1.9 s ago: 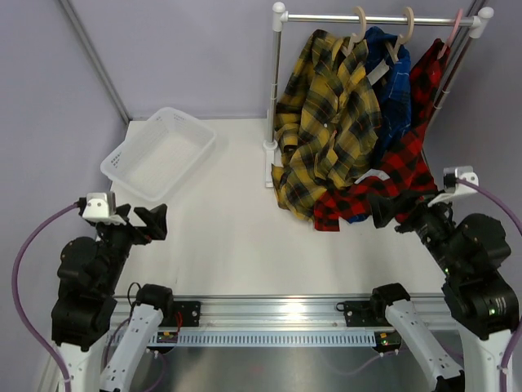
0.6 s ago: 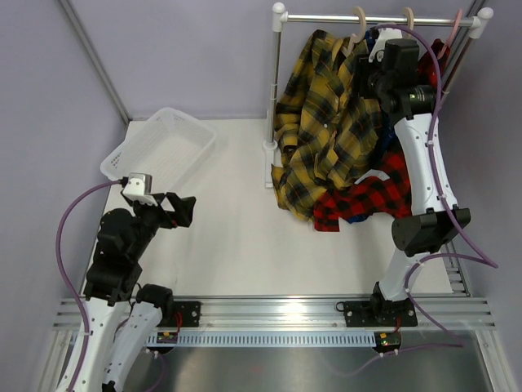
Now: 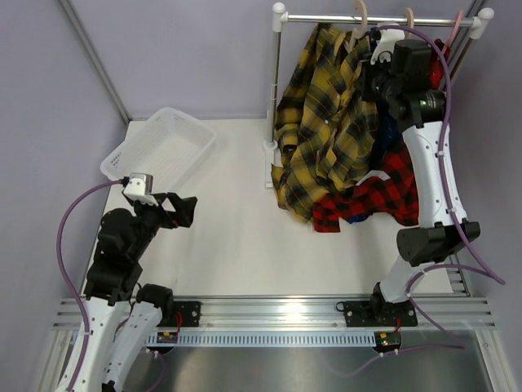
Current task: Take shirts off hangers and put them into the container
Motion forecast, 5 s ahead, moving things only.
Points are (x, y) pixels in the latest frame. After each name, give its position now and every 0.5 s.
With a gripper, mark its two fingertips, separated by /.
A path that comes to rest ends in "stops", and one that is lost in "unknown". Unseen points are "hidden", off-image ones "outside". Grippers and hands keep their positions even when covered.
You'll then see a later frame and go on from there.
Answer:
yellow plaid shirt: (325, 124) (331, 148) (313, 160) (289, 168) (272, 210) (265, 233) stops
beige hanger: (348, 47) (350, 89) (331, 104) (307, 111) (267, 160) (248, 186) (248, 184) (248, 183) (248, 182) (246, 181) (239, 181)
robot's left gripper: (167, 194)/(196, 197) (169, 193)/(197, 197) (171, 194)/(199, 197) (168, 195)/(197, 197) (173, 169)/(200, 176) (238, 170)/(263, 179) (243, 163)/(256, 165) (246, 161)/(258, 164) (252, 162)/(256, 163) (249, 159)/(253, 161) (242, 163)/(247, 164)
robot's right gripper: (357, 84)/(360, 83) (365, 120)/(367, 119) (370, 139)/(373, 137) (347, 137)/(348, 135) (288, 195)/(289, 194) (272, 198)/(273, 197) (271, 198)/(272, 197) (271, 198)/(273, 197) (272, 198)/(273, 197) (269, 200)/(279, 190) (263, 176)/(274, 166)

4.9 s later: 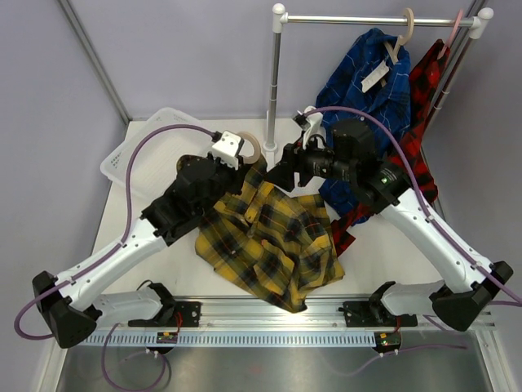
yellow plaid shirt: (263, 233) (261, 232) (260, 229) (258, 225) (255, 227) (253, 227) (252, 226) (251, 219) (257, 222) (260, 225) (260, 226)
beige hanger: (240, 181) (234, 181) (228, 180) (220, 178) (217, 180) (213, 180) (210, 179) (215, 178) (236, 177) (243, 179) (242, 182)
robot's left gripper: (243, 163)/(248, 165) (239, 164)/(244, 166) (232, 160)/(237, 162) (225, 157)/(229, 158) (219, 161)/(223, 161) (211, 161)/(216, 161) (210, 160)/(215, 161) (208, 159)/(213, 159) (223, 156)/(228, 156) (251, 154)/(255, 155) (241, 160)/(245, 162)
robot's right gripper: (265, 177)/(277, 166) (259, 179)/(261, 178) (284, 176)/(284, 176) (314, 171)/(323, 168) (261, 191)/(281, 180) (242, 196)/(262, 187) (257, 184)/(258, 184) (313, 180)/(313, 180) (314, 204)/(314, 204) (320, 209)/(344, 202) (312, 201)/(335, 188)

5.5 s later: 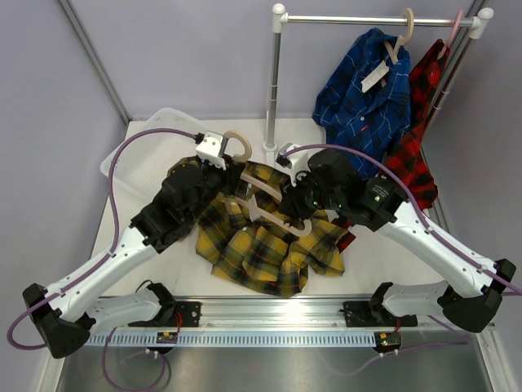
beige hanger: (241, 186) (252, 193) (256, 196) (254, 192) (261, 186) (287, 181) (313, 177) (328, 164) (328, 106) (310, 74) (308, 72)
robot's left gripper: (239, 162)/(244, 163) (222, 158)/(253, 167) (229, 162)/(259, 174) (232, 157)/(261, 172) (226, 161)/(253, 169) (238, 169)/(238, 169) (224, 164)/(224, 164) (234, 172)/(235, 172) (235, 197)/(237, 198) stops
robot's right gripper: (280, 209)/(284, 205) (294, 213)/(294, 213) (300, 217)/(300, 217) (294, 214)/(294, 214) (297, 208)/(297, 208) (305, 208)/(305, 208) (347, 229)/(348, 228) (356, 202)/(356, 202) (346, 146)/(346, 146) (321, 98)/(321, 98) (318, 101)/(320, 101)

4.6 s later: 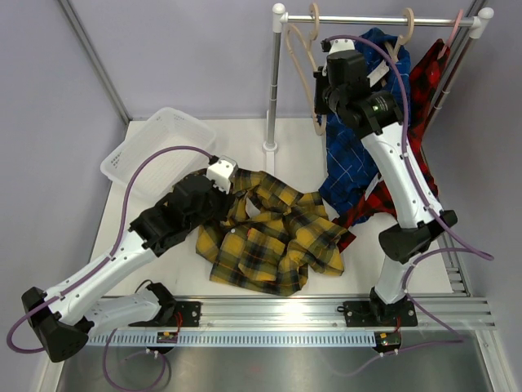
yellow plaid shirt: (264, 230) (264, 231) (264, 233) (265, 234) (266, 232) (258, 211) (234, 162) (182, 106) (153, 122) (166, 157) (172, 167)
robot's left gripper: (233, 197)/(235, 198) (234, 198)/(237, 200) (241, 204)/(258, 212) (229, 223)/(256, 231) (235, 230)/(258, 234) (254, 231)/(255, 231) (221, 147)/(222, 147) (140, 40)/(141, 40) (106, 62)/(107, 61) (155, 139)/(156, 139) (154, 152)/(174, 144)
robot's right gripper: (320, 99)/(320, 99) (314, 109)/(325, 107) (339, 142)/(372, 137) (339, 195)/(368, 188) (336, 204)/(363, 196) (336, 206)/(363, 197) (338, 208)/(365, 199) (332, 212)/(356, 201) (326, 216)/(349, 205) stops

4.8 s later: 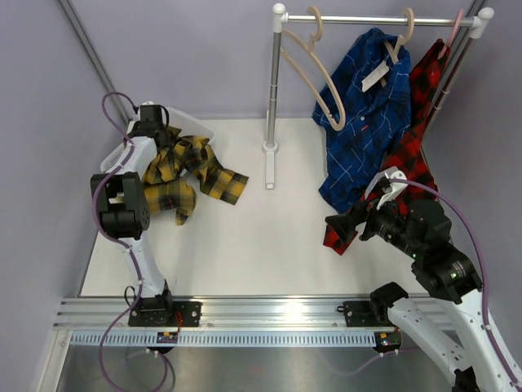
robot's left gripper: (160, 149)/(164, 147) (131, 131)/(158, 116) (165, 208)/(187, 191) (170, 215)/(184, 199) (173, 203)/(173, 203) (148, 134)/(148, 134) (164, 138)/(164, 138) (169, 148)/(175, 145) (151, 119)/(178, 105) (186, 179)/(212, 168) (194, 189)/(215, 182)

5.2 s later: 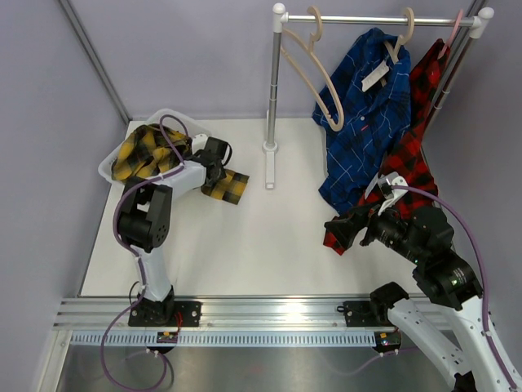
yellow plaid shirt: (170, 160) (166, 157) (163, 155) stops
blue plaid shirt: (364, 117) (364, 117) (364, 117) (364, 117) (364, 117) (364, 117) (364, 117) (364, 117) (362, 119) (368, 117) (355, 155)
beige hanger: (391, 57) (391, 57) (391, 57) (391, 57) (391, 57) (391, 57) (391, 57) (391, 57) (391, 60) (397, 59) (370, 124)
robot's left gripper: (197, 182)/(214, 176) (205, 177)/(205, 177) (160, 122)/(160, 122) (160, 145)/(160, 145) (148, 144)/(171, 137) (124, 129)/(156, 118) (147, 187)/(177, 182) (149, 186)/(180, 182) stops
robot's right gripper: (326, 222)/(348, 209) (326, 222)/(348, 209) (325, 222)/(347, 209) (323, 221)/(345, 209) (323, 218)/(346, 207) (341, 135)/(374, 134) (374, 79)/(410, 85) (384, 84)/(413, 90) (391, 89)/(393, 89) (401, 85)/(403, 85) (373, 165)/(375, 165)

